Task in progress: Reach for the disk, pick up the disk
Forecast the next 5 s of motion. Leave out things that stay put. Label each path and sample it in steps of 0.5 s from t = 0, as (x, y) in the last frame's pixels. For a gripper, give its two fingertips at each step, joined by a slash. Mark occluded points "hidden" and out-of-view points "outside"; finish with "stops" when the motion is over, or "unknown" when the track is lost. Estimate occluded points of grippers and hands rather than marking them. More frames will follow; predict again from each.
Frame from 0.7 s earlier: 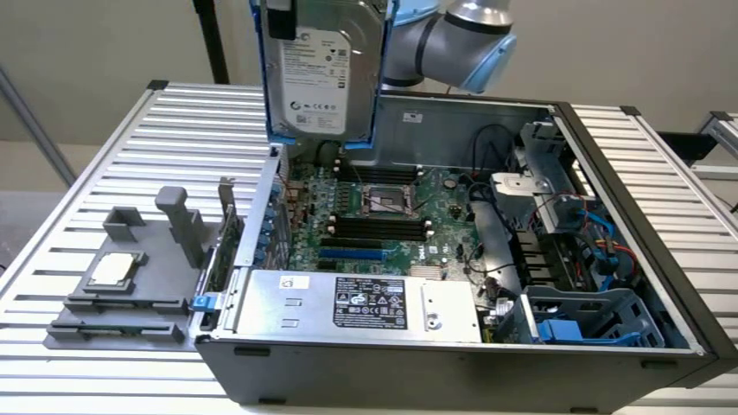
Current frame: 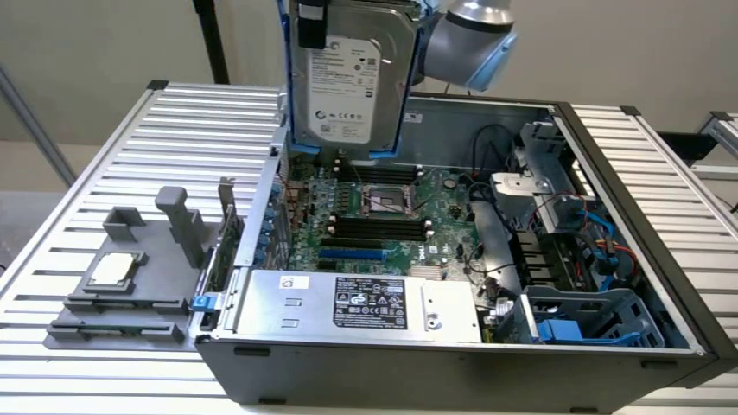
hard disk in blue caddy: (352, 78) (368, 86) (386, 94) (406, 103) (428, 111) (454, 120) (483, 129) (513, 137) (542, 145) (571, 155) (599, 164)
gripper: (317, 30)/(315, 43) (336, 37)/(335, 50) (353, 44)/(353, 59) (370, 52)/(371, 67) (391, 60)/(393, 76) (419, 68)/(422, 85) (449, 76)/(454, 93) (480, 84)/(487, 102) (511, 92)/(520, 111) (541, 101)/(551, 120) (567, 110)/(579, 130)

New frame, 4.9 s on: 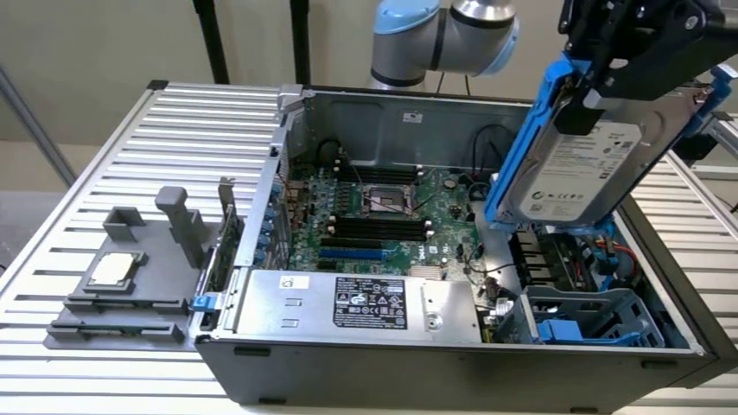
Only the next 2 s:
hard disk in blue caddy: (594, 163) (618, 172) (641, 183) (661, 195) (673, 207)
gripper: (562, 108)/(573, 128) (588, 118)/(601, 138) (615, 128)/(630, 150) (636, 140)/(653, 163) (648, 155)/(665, 179)

